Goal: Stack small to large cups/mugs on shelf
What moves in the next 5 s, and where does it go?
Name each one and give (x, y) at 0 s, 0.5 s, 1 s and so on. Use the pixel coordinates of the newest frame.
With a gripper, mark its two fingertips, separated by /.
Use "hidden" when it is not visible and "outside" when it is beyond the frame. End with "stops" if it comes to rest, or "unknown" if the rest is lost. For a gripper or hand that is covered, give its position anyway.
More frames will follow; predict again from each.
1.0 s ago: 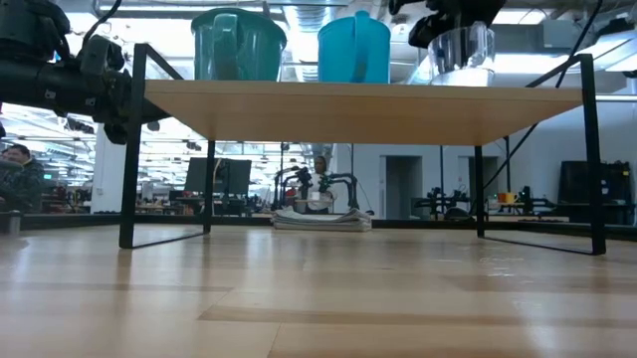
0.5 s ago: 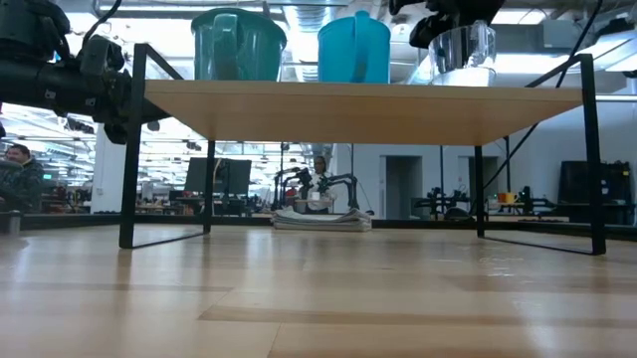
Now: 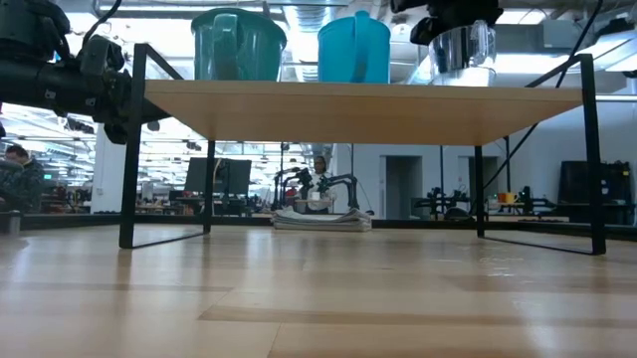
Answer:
robot's left gripper: (172, 107)/(172, 106) (172, 107)/(172, 106) (172, 105)/(172, 104) (173, 107)/(173, 105) (173, 105)/(173, 104) (172, 99)/(173, 98) (172, 98)/(172, 97) (169, 116)/(169, 116) (166, 120)/(166, 120) stops
robot's right gripper: (430, 71)/(418, 79) (406, 21)/(399, 33) outside outside (444, 12)/(444, 13) (465, 55)/(465, 55) (476, 80)/(476, 80) (470, 107)/(470, 107) (471, 110)/(471, 111) stops

